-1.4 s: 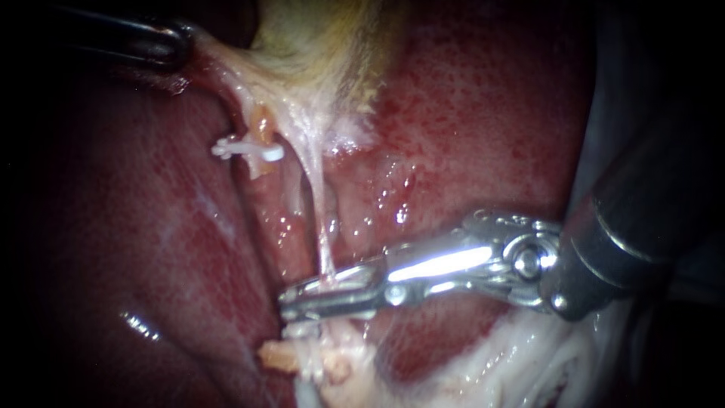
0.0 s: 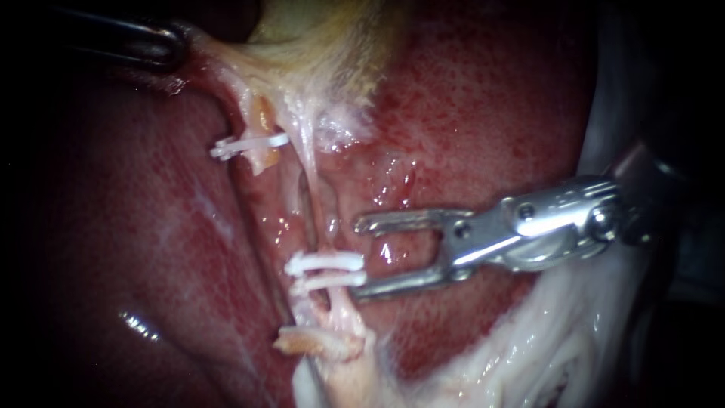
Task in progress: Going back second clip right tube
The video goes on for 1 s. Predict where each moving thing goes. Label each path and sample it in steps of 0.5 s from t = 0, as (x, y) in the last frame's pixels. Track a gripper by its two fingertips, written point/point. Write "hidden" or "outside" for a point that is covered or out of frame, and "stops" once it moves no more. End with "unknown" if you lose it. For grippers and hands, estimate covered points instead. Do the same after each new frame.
white surgical clip: (325, 263) (325, 263) (347, 269)
gallbladder with attached tubes: (308, 61) (308, 61) (334, 73)
left gripper: (185, 40)/(181, 56) (188, 40)/(185, 56) (236, 73)/(231, 90)
right gripper: (357, 226)/(350, 292) (441, 196)/(441, 267) (441, 198)/(442, 271)

